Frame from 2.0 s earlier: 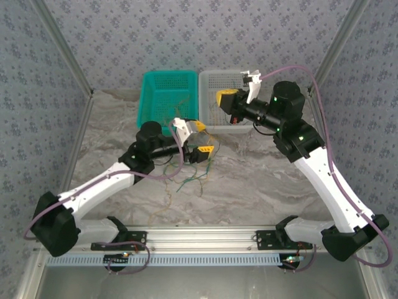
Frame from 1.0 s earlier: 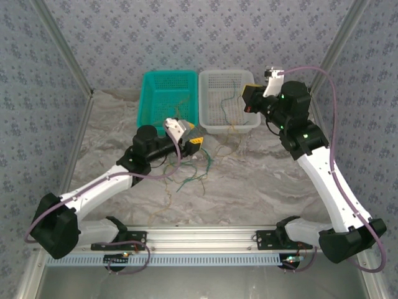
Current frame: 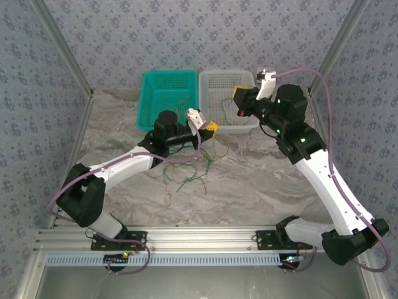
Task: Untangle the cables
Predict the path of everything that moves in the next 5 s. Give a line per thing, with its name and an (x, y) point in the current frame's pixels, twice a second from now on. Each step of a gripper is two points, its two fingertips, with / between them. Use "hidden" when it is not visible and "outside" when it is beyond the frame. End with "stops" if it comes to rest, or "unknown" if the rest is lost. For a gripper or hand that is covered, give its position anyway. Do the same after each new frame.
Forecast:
yellow cable: (216, 143) (214, 141) (243, 141) (228, 145) (221, 146) (222, 147) (221, 145) (208, 130) (194, 112) (180, 92) (174, 89)
yellow cable: (225, 123) (229, 121) (244, 125) (235, 127) (228, 128) (231, 128) (235, 126) (241, 118) (249, 111) (258, 106) (260, 107)
robot's left gripper: (217, 127)/(217, 127) (210, 125)/(210, 125) (205, 122)/(210, 131) (208, 124)/(215, 138) (221, 128)/(227, 141) (224, 129)/(228, 137) (221, 135)/(221, 135) (191, 121)/(191, 121) (164, 104)/(164, 104) (129, 77)/(129, 77) (111, 66)/(111, 66)
robot's right gripper: (235, 88)/(236, 88) (250, 92)/(251, 92) (248, 89)/(248, 89) (245, 89)/(246, 89) (236, 92)/(236, 92) (238, 91)/(238, 91) (251, 87)/(251, 87) (294, 93)/(295, 93) (323, 106)/(324, 106) (342, 118)/(343, 119) (343, 124)/(343, 124)

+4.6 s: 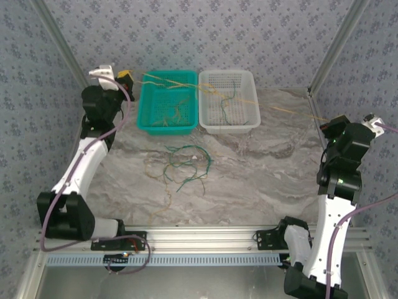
yellow cable: (177, 88) (173, 90) (168, 92) (161, 99) (154, 106) (149, 112) (156, 119) (163, 126) (164, 129) (156, 129) (149, 129)
yellow cable: (259, 105) (260, 108) (261, 113) (264, 124) (268, 136) (269, 145) (259, 148) (250, 151) (240, 153) (230, 153) (219, 154)
robot's left gripper: (127, 72)/(127, 72) (110, 66)/(110, 66) (103, 62)/(103, 62) (84, 66)/(84, 66) (83, 85)/(83, 85) (70, 87)/(70, 87) (72, 98)/(72, 98) (118, 77)/(118, 77) (138, 110)/(138, 110) (122, 99)/(122, 99) (63, 101)/(63, 101)
robot's right gripper: (342, 118)/(343, 119) (344, 125)/(344, 126) (349, 129)/(350, 130) (355, 136)/(355, 136) (364, 153)/(364, 154) (373, 163)/(373, 164) (370, 159)/(370, 159) (308, 134)/(308, 134) (298, 151)/(312, 164) (249, 145)/(265, 144) (251, 152)/(264, 145)

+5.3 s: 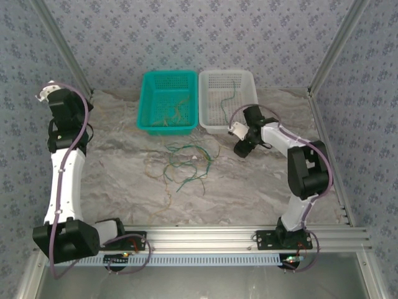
white plastic basket: (229, 102) (222, 99) (221, 102) stops
yellow cable: (144, 128) (146, 125) (151, 124) (151, 120) (158, 112) (176, 112) (186, 112) (164, 114) (156, 113) (158, 113) (159, 114)
yellow cable: (213, 154) (213, 154) (213, 154) (213, 154) (212, 155) (207, 158) (203, 160) (203, 161) (201, 163) (199, 166) (197, 164)
robot's left gripper: (72, 98)/(72, 98) (99, 95)/(99, 95) (114, 93)/(114, 93) (120, 86)/(120, 86) (131, 79)/(131, 79) (185, 76)/(185, 76) (166, 80)/(166, 80) (146, 83)/(146, 83) (126, 89)/(126, 89) (132, 85)/(132, 85) (134, 84)/(134, 84)
robot's right gripper: (239, 151)/(248, 140) (231, 149)/(236, 139) (231, 149)/(237, 138) (226, 146)/(234, 137) (225, 148)/(234, 140) (217, 155)/(225, 144) (202, 164)/(207, 150) (209, 154)/(216, 141) (202, 161)/(206, 150) (197, 166)/(200, 154) (196, 160)/(197, 160)

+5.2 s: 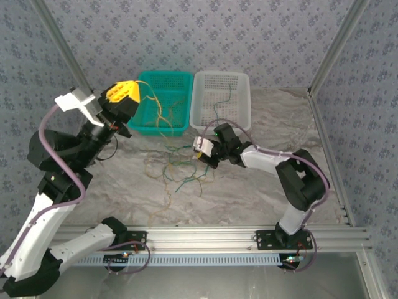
yellow cable: (160, 115) (180, 129) (195, 148) (196, 158) (192, 163) (179, 182) (177, 187) (177, 186) (176, 190) (177, 187) (176, 185)
yellow cable: (197, 163) (201, 152) (205, 151) (206, 151) (206, 151) (204, 155) (199, 164) stops
robot's left gripper: (138, 82)/(138, 82) (173, 93)/(173, 93) (195, 114)/(195, 114) (209, 130)/(210, 131) (210, 131)/(211, 135) (209, 135)/(210, 137) (203, 126)/(203, 126) (199, 123)/(203, 131) (200, 145)/(206, 164) (199, 149)/(199, 149) (201, 134)/(202, 134)
robot's right gripper: (198, 156)/(198, 156) (210, 139)/(211, 138) (209, 137)/(209, 136) (207, 132)/(207, 131) (209, 130)/(209, 130) (211, 131)/(211, 130) (216, 138)/(227, 122) (221, 152)/(232, 141) (223, 146)/(234, 136) (221, 147)/(233, 136) (218, 154)/(227, 140)

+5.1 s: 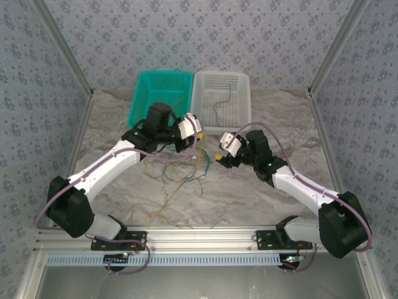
yellow cable: (176, 185) (171, 180) (167, 174) (168, 144) (170, 113) (174, 140) stops
yellow cable: (198, 162) (218, 140) (237, 118) (243, 117) (249, 116) (241, 123) stops
robot's left gripper: (202, 135)/(202, 136) (199, 137)/(199, 137) (166, 112)/(166, 113) (136, 32)/(137, 32) (137, 15)/(137, 15) (154, 61)/(163, 65) (156, 93)/(172, 97) (166, 129)/(183, 133) (170, 123)/(186, 126) (160, 115)/(180, 119) (162, 146)/(179, 149)
robot's right gripper: (217, 155)/(226, 139) (212, 139)/(213, 139) (251, 115)/(251, 115) (264, 114)/(264, 114) (259, 114)/(260, 114) (253, 116)/(254, 116) (251, 117)/(251, 117) stops

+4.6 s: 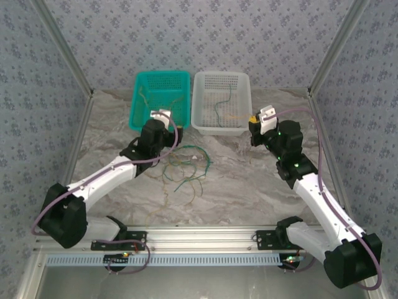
yellow cable: (174, 142) (174, 142) (174, 142) (174, 142) (174, 142) (171, 137) (163, 116) (163, 113) (162, 109) (162, 105) (161, 104)
yellow cable: (239, 124) (238, 124) (238, 124) (238, 124) (238, 123) (238, 123) (238, 121) (238, 110) (232, 96) (200, 74) (174, 68)
robot's left gripper: (159, 124)/(178, 127) (161, 148)/(177, 150) (171, 148)/(171, 148) (169, 132)/(171, 132) (172, 140)/(184, 143) (175, 129)/(175, 129) (152, 67)/(152, 67) (161, 69)/(161, 69) (159, 71)/(174, 74) (161, 87)/(182, 103) (163, 121)/(182, 137)
robot's right gripper: (250, 119)/(251, 119) (249, 119)/(249, 119) (249, 119)/(249, 119) (249, 119)/(249, 119) (248, 118)/(249, 118) (248, 118)/(249, 118) (248, 118)/(249, 118) (251, 116)/(251, 116) (243, 82)/(244, 82) (215, 42)/(215, 42) (175, 50)/(176, 49)

